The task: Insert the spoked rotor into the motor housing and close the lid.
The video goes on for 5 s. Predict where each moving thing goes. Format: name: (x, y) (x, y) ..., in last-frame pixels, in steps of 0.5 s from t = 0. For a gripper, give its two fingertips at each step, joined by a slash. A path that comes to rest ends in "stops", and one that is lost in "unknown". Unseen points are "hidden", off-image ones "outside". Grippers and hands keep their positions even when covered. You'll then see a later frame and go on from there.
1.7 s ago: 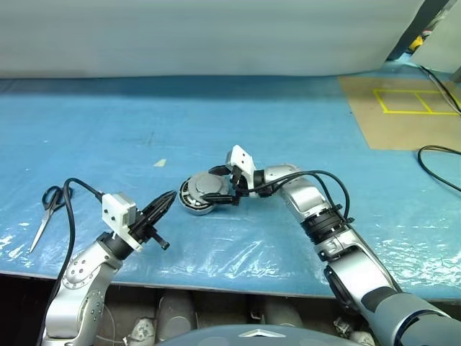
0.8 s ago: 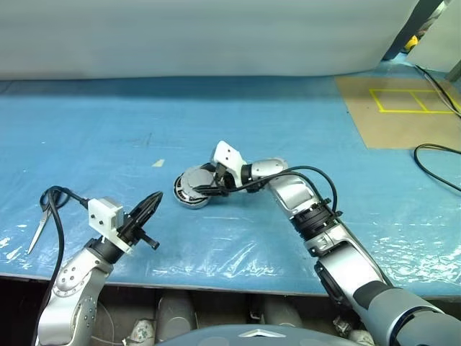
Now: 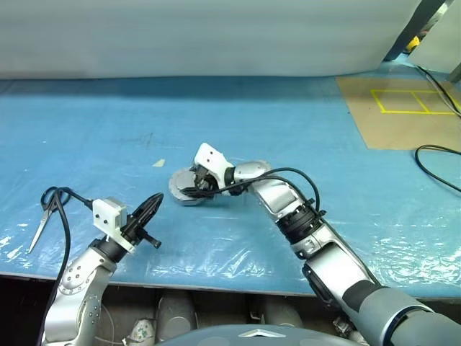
round gray lid: (187, 185) (187, 185) (187, 184) (187, 185) (188, 185) (187, 185) (186, 185) (186, 184) (186, 186) (188, 189) (191, 194)
round metal motor housing: (189, 187) (188, 188) (187, 188) (188, 188) (188, 188) (188, 189) (187, 189) (187, 188) (187, 189) (189, 193) (192, 198)
left gripper: (162, 192)/(164, 195) (164, 191)/(166, 193) (167, 189)/(168, 192) (169, 187)/(170, 189) (170, 184)/(172, 187) (172, 182)/(174, 184) (170, 183)/(171, 185) (163, 187)/(165, 189) stops
right gripper: (180, 190)/(189, 170) (179, 191)/(189, 171) (178, 191)/(189, 171) (178, 191)/(189, 172) (178, 192)/(189, 171) (177, 191)/(189, 171) (177, 193)/(188, 172) (177, 192)/(188, 171) (178, 194)/(189, 172) (180, 197)/(190, 175) (184, 203)/(192, 179)

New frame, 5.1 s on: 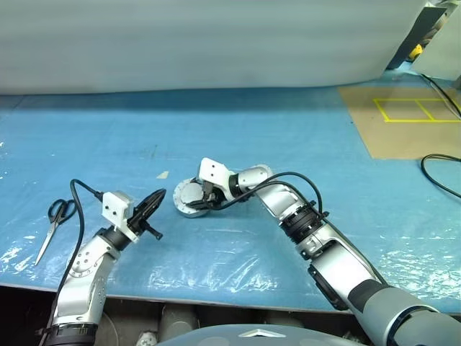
round gray lid: (192, 195) (193, 196) (193, 197) (194, 197) (194, 197) (193, 196) (191, 196) (190, 196) (186, 193) (184, 187) (186, 168)
round metal motor housing: (192, 199) (194, 200) (194, 200) (194, 200) (194, 200) (194, 200) (192, 200) (191, 200) (187, 196) (185, 191) (187, 173)
left gripper: (165, 189)/(166, 191) (177, 190)/(179, 192) (179, 192)/(181, 194) (189, 189)/(190, 191) (192, 188)/(193, 190) (193, 188)/(194, 191) (194, 189)/(194, 192) (190, 189)/(190, 192) (184, 187)/(185, 189) (168, 174)/(170, 177) (156, 158)/(157, 163)
right gripper: (185, 205)/(192, 180) (186, 205)/(194, 181) (187, 206)/(194, 182) (186, 206)/(194, 182) (186, 210)/(195, 182) (196, 208)/(205, 182) (203, 201)/(215, 190) (193, 202)/(200, 204) (194, 197)/(198, 202) (193, 190)/(198, 197) (196, 173)/(200, 181)

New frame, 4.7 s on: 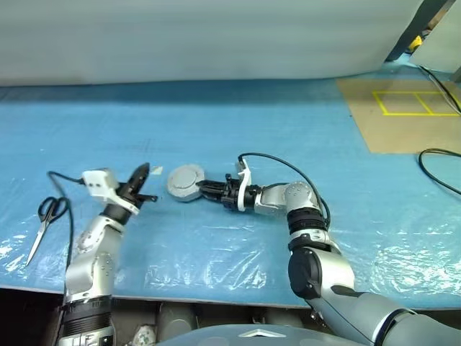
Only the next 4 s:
round gray lid: (186, 180) (187, 161) (188, 142) (176, 139) (174, 142) (169, 142) (154, 151) (137, 168) (130, 173)
round metal motor housing: (187, 184) (187, 165) (188, 147) (177, 143) (175, 146) (170, 146) (155, 154) (137, 173) (131, 177)
left gripper: (148, 163)/(150, 167) (161, 155)/(162, 161) (174, 147)/(174, 155) (181, 139)/(181, 149) (181, 134)/(181, 145) (176, 135)/(175, 145) (160, 143)/(159, 153) (135, 161)/(134, 173) (99, 172)/(86, 195)
right gripper: (195, 183)/(200, 190) (196, 167)/(200, 175) (196, 151)/(200, 159) (188, 148)/(191, 157) (185, 151)/(189, 160) (186, 146)/(189, 157) (187, 139)/(189, 155) (187, 138)/(189, 154) (181, 150)/(186, 161)

